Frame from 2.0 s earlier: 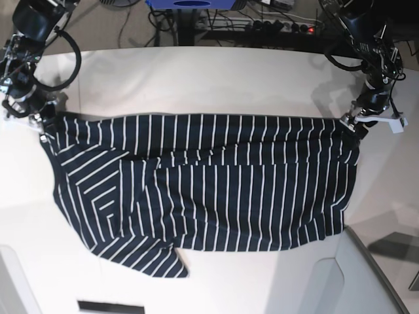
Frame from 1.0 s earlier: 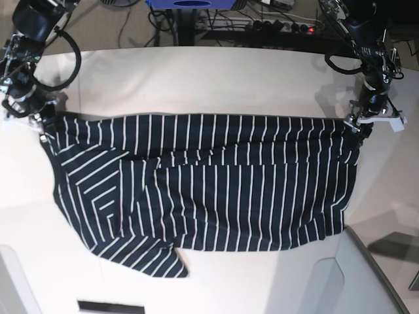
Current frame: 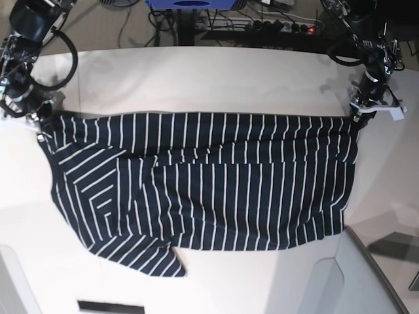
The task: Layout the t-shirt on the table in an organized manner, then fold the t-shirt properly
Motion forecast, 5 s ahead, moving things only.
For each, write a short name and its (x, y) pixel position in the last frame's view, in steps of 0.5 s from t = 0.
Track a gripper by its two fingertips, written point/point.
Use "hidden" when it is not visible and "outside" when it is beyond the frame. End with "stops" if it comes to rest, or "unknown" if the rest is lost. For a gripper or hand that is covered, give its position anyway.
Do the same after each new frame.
navy striped t-shirt: (195, 184) (195, 183) (197, 183) (199, 199) (199, 209) (198, 201) (195, 182) (199, 166) (201, 158) (199, 152) (199, 148)
robot's left gripper: (352, 114)/(350, 118) (352, 113)/(352, 114) (350, 125)/(350, 126) (366, 181)/(365, 181) (367, 206)/(366, 207) (372, 217)/(371, 217) (358, 124)/(357, 124) (365, 102)/(365, 103) (363, 95)/(362, 96) (365, 84)/(364, 84) (364, 82)/(363, 83)
robot's right gripper: (54, 128)/(54, 128) (54, 128)/(54, 127) (57, 148)/(57, 147) (45, 198)/(45, 198) (39, 214)/(38, 214) (29, 226)/(29, 225) (44, 148)/(44, 147) (52, 115)/(52, 115) (54, 110)/(54, 109) (52, 95)/(51, 94) (53, 95)/(50, 91)

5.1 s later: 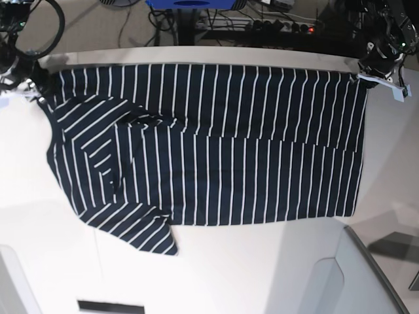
robot's left gripper: (365, 83)/(364, 84) (385, 74)/(364, 88) outside/(407, 119) (407, 108)/(384, 121) (323, 126)/(310, 125) (301, 122)/(288, 119) (301, 117)/(289, 114) stops
robot's right gripper: (54, 98)/(48, 87) (41, 99)/(33, 81) (14, 157)/(0, 138) (57, 200)/(37, 186) (67, 196)/(47, 184) (80, 202)/(59, 190) (64, 203)/(64, 202) (68, 202)/(55, 194) (75, 199)/(59, 189) (74, 195)/(73, 195) (77, 169)/(76, 169)

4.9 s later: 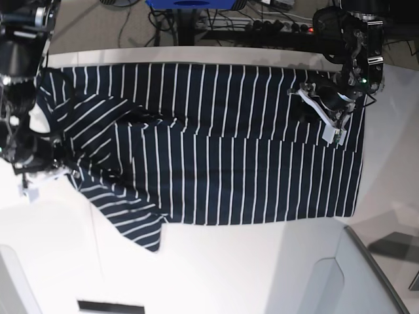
navy striped t-shirt: (201, 145) (203, 144) (203, 143) (203, 143) (203, 143) (202, 143) (202, 143) (202, 143) (201, 143) (200, 141) (198, 137)
robot's left gripper: (304, 118)/(291, 115) (306, 119)/(293, 116) (356, 117)/(344, 118) (356, 114)/(344, 116) (354, 110)/(342, 112) (365, 122)/(354, 125) (384, 155)/(366, 165) (363, 169)/(342, 182) (342, 179)/(341, 179) (351, 177)/(349, 177) (347, 135)/(345, 135)
robot's right gripper: (75, 174)/(74, 174) (90, 156)/(74, 144) (88, 179)/(71, 167) (99, 179)/(81, 167) (93, 172)/(90, 170) (86, 190)/(85, 189) (85, 187)/(84, 187) (90, 189)/(89, 188) (91, 188)/(89, 187) (92, 178)/(90, 177) (92, 178)/(91, 178)

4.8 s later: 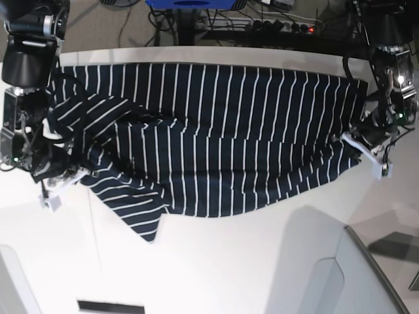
navy striped t-shirt: (198, 138) (198, 136) (198, 135) (198, 135) (198, 135) (198, 141) (198, 145) (197, 146) (191, 149) (189, 147) (187, 141)
robot's left gripper: (349, 152)/(348, 153) (364, 134)/(339, 137) (381, 145)/(360, 159) (364, 156)/(342, 168) (356, 157)/(355, 158) (340, 181)/(340, 181) (345, 225)/(344, 225) (345, 222)/(344, 222) (344, 219)/(343, 219) (349, 213)/(348, 213) (354, 182)/(353, 182)
robot's right gripper: (92, 178)/(91, 177) (92, 178)/(91, 177) (93, 179)/(91, 178) (92, 179)/(90, 178) (91, 179)/(90, 178) (82, 192)/(81, 191) (72, 214)/(71, 214) (72, 213)/(71, 213) (70, 214)/(69, 214) (73, 199)/(72, 199) (69, 192)/(68, 192)

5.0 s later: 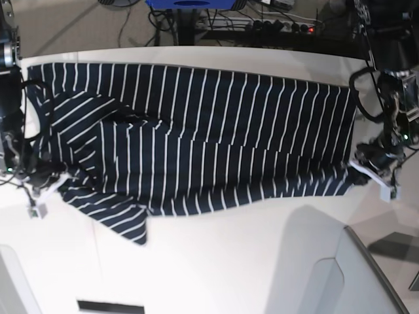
robot's left gripper: (354, 182)/(353, 182) (332, 156)/(331, 156) (332, 151)/(331, 151) (332, 147)/(331, 147) (331, 147)/(330, 147) (331, 147)/(330, 147) (332, 150)/(331, 150) (342, 172)/(341, 172) (342, 171)/(341, 171) (357, 181)/(356, 181) (354, 171)/(353, 171)
robot's right gripper: (69, 192)/(68, 192) (80, 178)/(73, 177) (77, 207)/(54, 204) (93, 200)/(75, 199) (84, 198)/(72, 199) (83, 198)/(83, 198) (79, 212)/(78, 213) (77, 212)/(76, 212) (88, 220)/(88, 220) (94, 228)/(94, 228) (84, 227)/(84, 228)

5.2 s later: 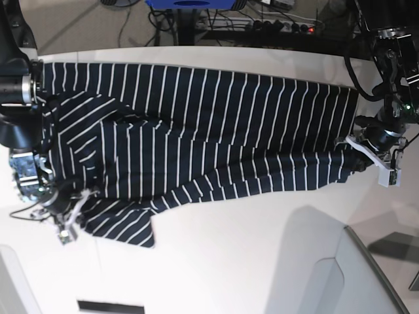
robot's left gripper: (352, 167)/(351, 167) (338, 156)/(337, 156) (338, 146)/(337, 146) (337, 142)/(336, 142) (337, 142)/(336, 142) (336, 137)/(335, 137) stops
robot's right gripper: (86, 224)/(85, 224) (82, 197)/(82, 197) (91, 182)/(91, 182) (90, 170)/(70, 177) (108, 204)/(89, 209) (108, 201)/(90, 204) (92, 199)/(73, 200) (88, 216)/(69, 215) (100, 201)/(81, 200) (93, 201)/(92, 201) (87, 225)/(86, 225)

